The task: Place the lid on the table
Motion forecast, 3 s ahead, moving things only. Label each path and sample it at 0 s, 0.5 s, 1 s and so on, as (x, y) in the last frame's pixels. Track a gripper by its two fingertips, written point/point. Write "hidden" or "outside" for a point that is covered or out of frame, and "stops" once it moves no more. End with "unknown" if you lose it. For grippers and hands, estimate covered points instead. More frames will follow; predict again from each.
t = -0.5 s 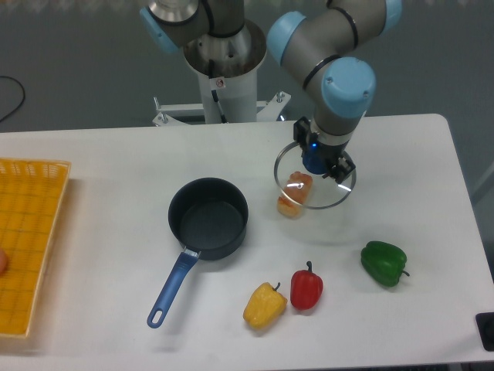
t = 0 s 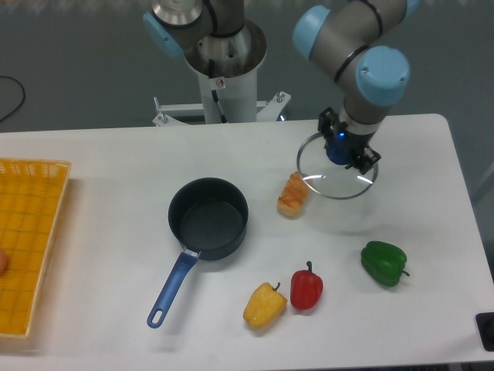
glass lid with blue knob: (337, 165) (355, 173) (370, 181) (375, 190) (376, 196) stops
gripper: (347, 166)/(327, 146) (373, 171)/(353, 152) (382, 184)/(362, 165) (387, 191)/(367, 172) (387, 197)/(368, 179) (387, 198)/(368, 180) (392, 200)/(366, 175)

